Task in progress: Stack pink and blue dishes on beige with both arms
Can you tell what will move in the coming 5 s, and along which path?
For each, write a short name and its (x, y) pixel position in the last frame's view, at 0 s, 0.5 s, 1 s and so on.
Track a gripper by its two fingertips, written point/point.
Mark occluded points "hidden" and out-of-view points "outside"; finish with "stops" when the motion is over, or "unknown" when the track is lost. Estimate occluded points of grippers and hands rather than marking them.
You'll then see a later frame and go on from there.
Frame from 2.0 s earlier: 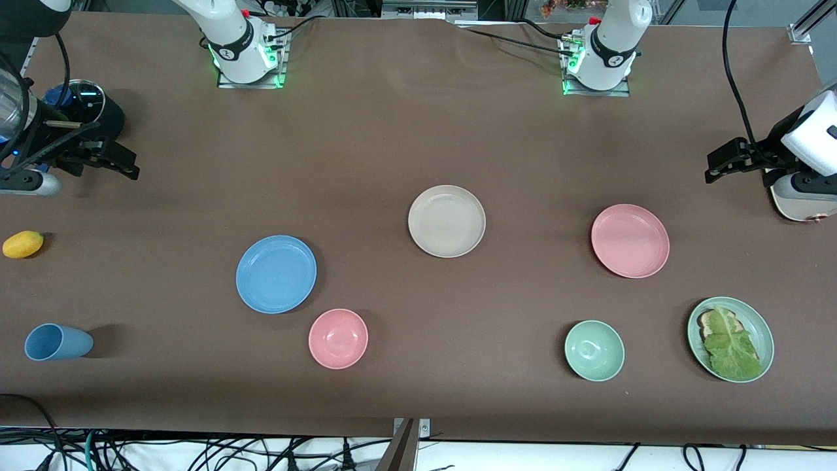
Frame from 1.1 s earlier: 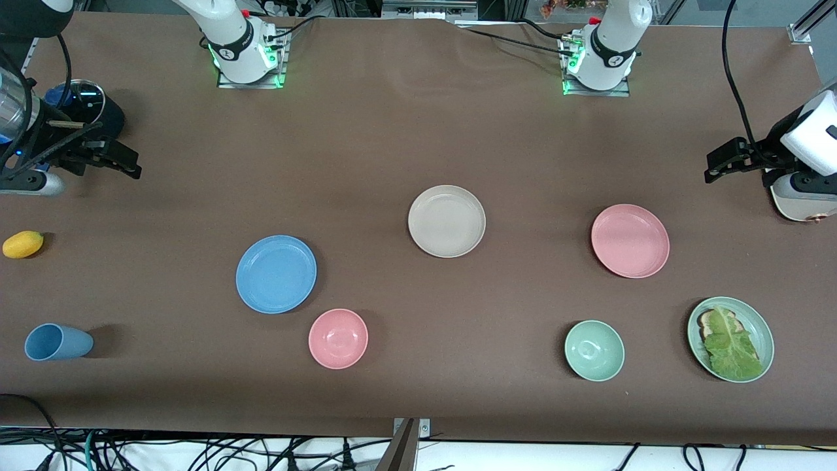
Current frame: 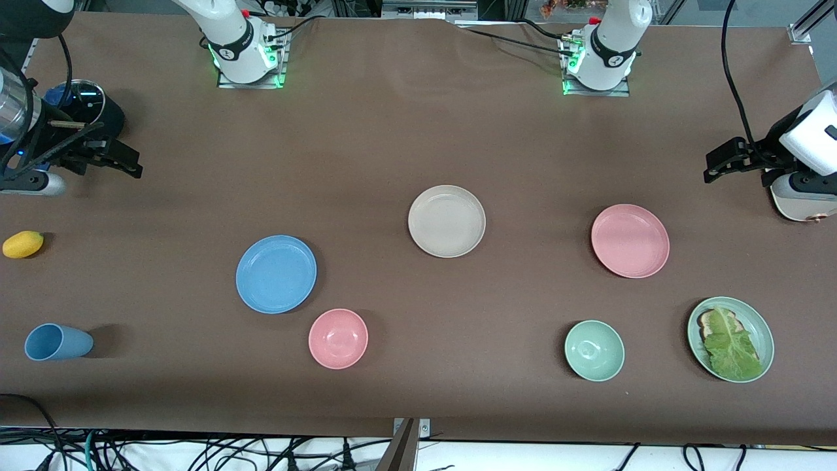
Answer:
robot's left gripper: (708, 177)/(761, 181) (708, 177)/(761, 181) (708, 177)/(761, 181) (707, 177)/(761, 181) (707, 177)/(760, 181) (692, 200)/(743, 203) (658, 226)/(700, 229) (667, 241)/(706, 240) (656, 251)/(691, 249) (659, 243)/(690, 242) (659, 240)/(664, 240)

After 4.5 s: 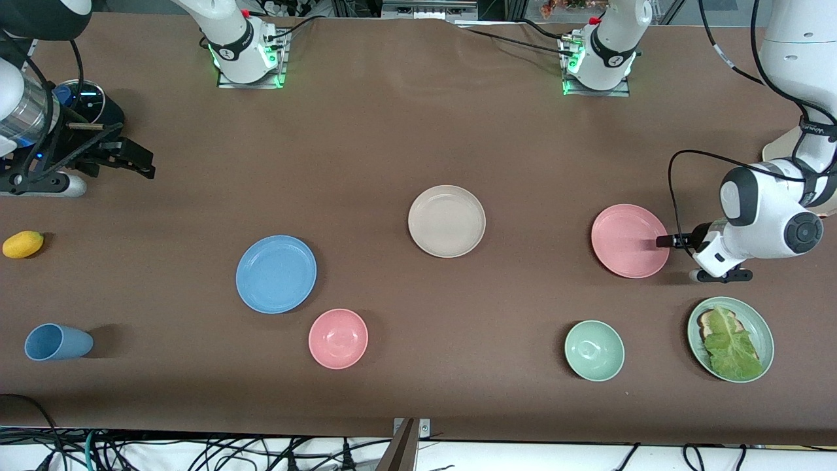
pink plate: (630, 241) (624, 242) (617, 244) (579, 239) (499, 226) (456, 219) (453, 222) (448, 222) stops
robot's left gripper: (659, 243)/(691, 242) (658, 240)/(666, 240) (660, 241)/(662, 241) (632, 235)/(634, 235) (548, 224)/(550, 224) (493, 213)/(494, 213) (493, 215)/(495, 215) (482, 221)/(502, 220) (517, 239)/(551, 232) (586, 256)/(620, 246) (640, 253)/(677, 246)
robot's right gripper: (100, 173)/(151, 174) (100, 173)/(151, 174) (100, 173)/(151, 174) (100, 173)/(151, 174) (100, 173)/(151, 174) (101, 173)/(151, 174) (101, 175)/(152, 177) (145, 208)/(190, 209) (161, 241)/(205, 240) (216, 286)/(253, 284) (221, 279)/(252, 277)

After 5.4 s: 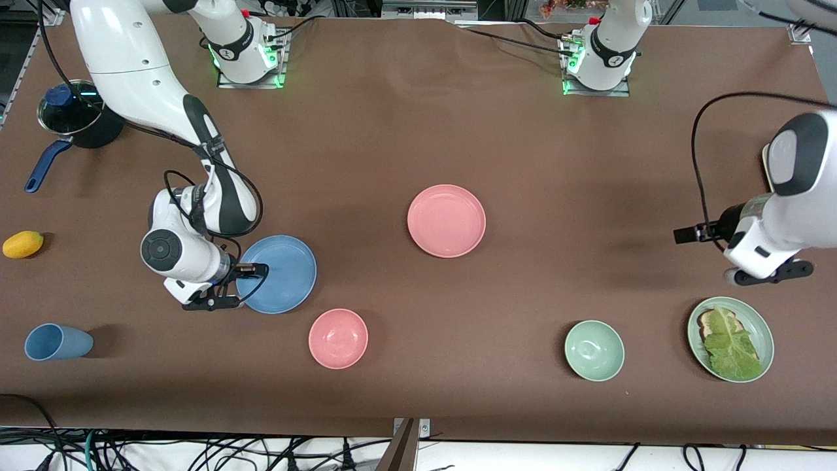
blue plate: (276, 273) (279, 274) (281, 274) (282, 267) (283, 259) (342, 246) (404, 232) (441, 220) (450, 215) (436, 217) (433, 217)
robot's left gripper: (678, 235)/(721, 228) (686, 186)/(735, 180) (697, 171)/(749, 170) (704, 170)/(756, 169) (707, 171)/(760, 170) (713, 176)/(765, 174) (714, 176)/(767, 175) (712, 178)/(764, 177) (717, 182)/(770, 180) stops
robot's right gripper: (229, 276)/(256, 275) (237, 276)/(258, 275) (247, 276)/(248, 276) (240, 272)/(240, 272) (230, 263)/(230, 263) (301, 247)/(301, 247) (399, 221)/(399, 221) (415, 212)/(415, 212) (415, 208)/(415, 208) (398, 215)/(419, 218) (346, 225)/(383, 234)

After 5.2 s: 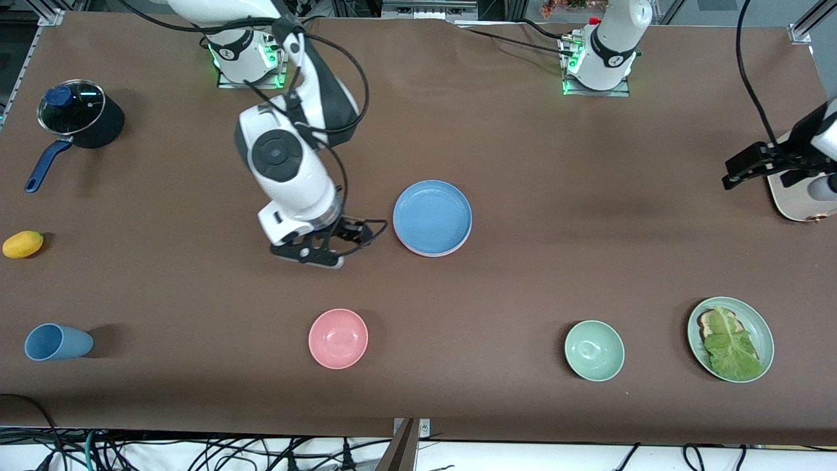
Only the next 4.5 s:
robot's right gripper: (318, 236)/(357, 244) (240, 227)/(283, 234) (180, 198)/(227, 205) (128, 171)/(174, 174) (125, 135)/(173, 137) (116, 154)/(165, 157) stops

